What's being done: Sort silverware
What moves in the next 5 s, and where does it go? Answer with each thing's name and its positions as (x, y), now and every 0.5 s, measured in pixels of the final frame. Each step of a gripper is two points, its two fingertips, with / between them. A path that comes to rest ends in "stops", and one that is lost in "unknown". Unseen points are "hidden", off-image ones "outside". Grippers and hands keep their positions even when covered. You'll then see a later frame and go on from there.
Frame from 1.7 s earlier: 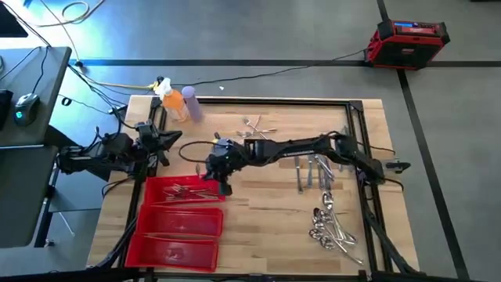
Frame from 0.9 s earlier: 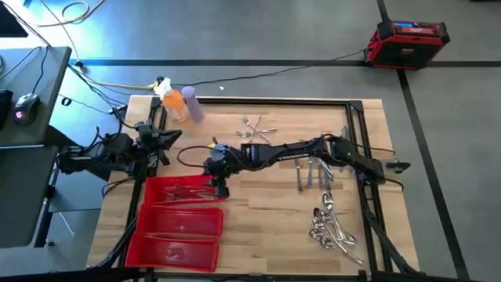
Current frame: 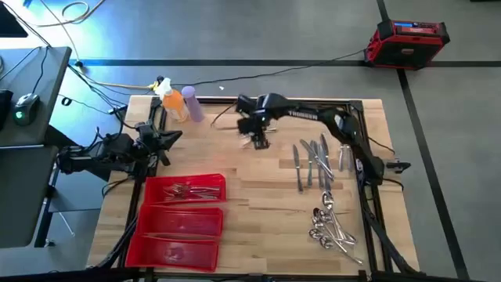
silver fork: (256, 132) (256, 132) (256, 132) (259, 133) (269, 138) (269, 142) (268, 150) (267, 158) (265, 161) stops
silver fork: (253, 132) (253, 132) (253, 132) (256, 132) (264, 135) (263, 139) (261, 146) (259, 154) (259, 160) (262, 164) (264, 169)
right gripper: (243, 129)/(245, 139) (251, 126)/(252, 137) (256, 126)/(258, 136) (261, 129)/(263, 135) (266, 134)/(267, 138) (264, 138)/(265, 142) (263, 146)/(264, 150) (261, 154)/(262, 157) (260, 157)/(261, 161) stops

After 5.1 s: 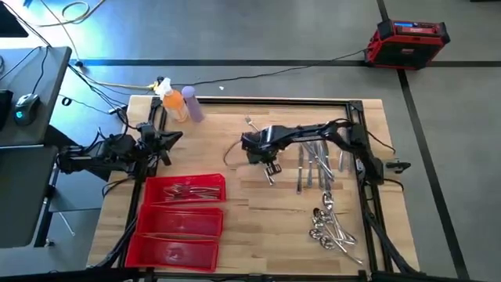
silver fork: (261, 159) (235, 170) (212, 181) (201, 191) stops
silver fork: (265, 170) (265, 170) (265, 170) (265, 170) (265, 170) (265, 168) (266, 166) (250, 166) (206, 171) (191, 181) (195, 191)
right gripper: (259, 157)/(261, 161) (227, 170)/(228, 174) (205, 181)/(206, 184) (201, 181)/(203, 190) (219, 169)/(221, 181) (240, 162)/(241, 171) (255, 160)/(254, 167) (248, 163)/(246, 166) (206, 170)/(207, 173) (192, 178)/(193, 181) (193, 182)/(189, 192)

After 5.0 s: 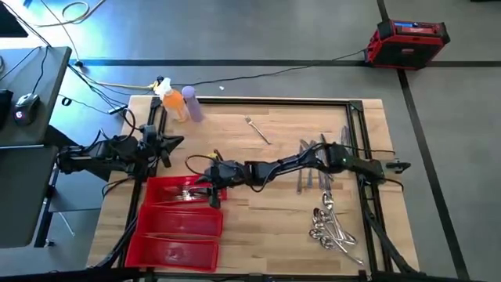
silver fork: (258, 130) (258, 130) (258, 130) (258, 130) (258, 130) (260, 134) (264, 152) (264, 169) (258, 173) (246, 175) (222, 174)
right gripper: (193, 182)/(189, 192) (204, 156)/(205, 167) (227, 143)/(224, 152) (251, 130)/(244, 137) (259, 125)/(252, 131) (260, 132)/(257, 135) (262, 150)/(260, 153) (260, 166)/(259, 170) (252, 171)/(252, 174) (238, 174)/(238, 177) (213, 173)/(214, 176)

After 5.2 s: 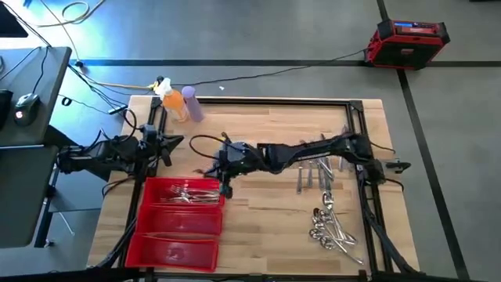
silver fork: (212, 174) (199, 193) stops
silver spoon: (328, 240) (328, 240) (328, 240) (328, 240) (328, 240) (328, 240) (328, 239) (311, 233) (283, 225) (255, 216) (262, 214)
left gripper: (184, 136)/(184, 138) (184, 136)/(184, 138) (184, 136)/(184, 137) (188, 137)/(188, 139) (201, 146)/(201, 148) (206, 154)/(206, 155) (208, 160)/(208, 162) (216, 173)/(215, 176) (227, 191)/(226, 196) (239, 209)/(236, 216) (241, 204)/(238, 217)
right gripper: (204, 172)/(204, 175) (200, 190)/(200, 193) (214, 191)/(214, 200) (238, 198)/(239, 211) (296, 222)/(302, 228) (319, 235)/(325, 231) (321, 237)/(325, 233) (304, 230)/(306, 228) (275, 219)/(276, 220) (246, 209)/(246, 212) (253, 209)/(253, 212)

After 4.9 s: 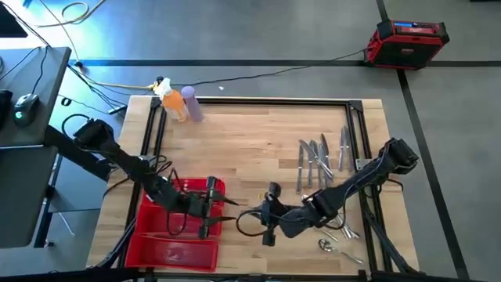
silver spoon: (261, 215) (263, 211) (260, 211) (259, 210) (233, 200) (206, 210) (187, 216) (184, 224) (185, 230) (182, 229) (179, 227)
left gripper: (240, 204)/(236, 219) (249, 200)/(247, 213) (254, 201)/(253, 211) (252, 201)/(252, 206) (226, 194)/(226, 198) (202, 204)/(201, 207) (190, 209)/(189, 212) (183, 210)/(181, 217) (189, 217)/(186, 228) (205, 212)/(204, 222) (211, 204)/(211, 212)
right gripper: (252, 209)/(252, 212) (255, 207)/(255, 210) (255, 207)/(255, 210) (255, 204)/(255, 214) (275, 197)/(271, 211) (284, 201)/(279, 213) (285, 204)/(281, 215) (285, 204)/(280, 215) (283, 201)/(278, 212) stops

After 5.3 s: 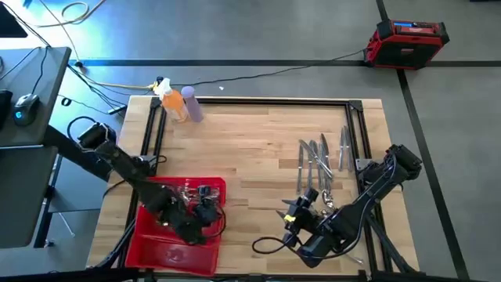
left gripper: (210, 204)/(211, 209) (207, 203)/(209, 208) (207, 205)/(210, 210) (210, 216)/(212, 220) (210, 215)/(213, 219) (207, 229)/(210, 233) (206, 242)/(208, 246) (207, 240)/(209, 243) (207, 236)/(209, 240) (209, 238)/(211, 242) (216, 239)/(217, 243)
right gripper: (281, 200)/(276, 210) (281, 202)/(276, 212) (281, 204)/(276, 214) (281, 204)/(276, 214) (281, 204)/(276, 214) (281, 204)/(276, 214) (281, 204)/(276, 214) (281, 204)/(276, 214) (291, 208)/(286, 218) (309, 214)/(303, 222) (313, 210)/(309, 216)

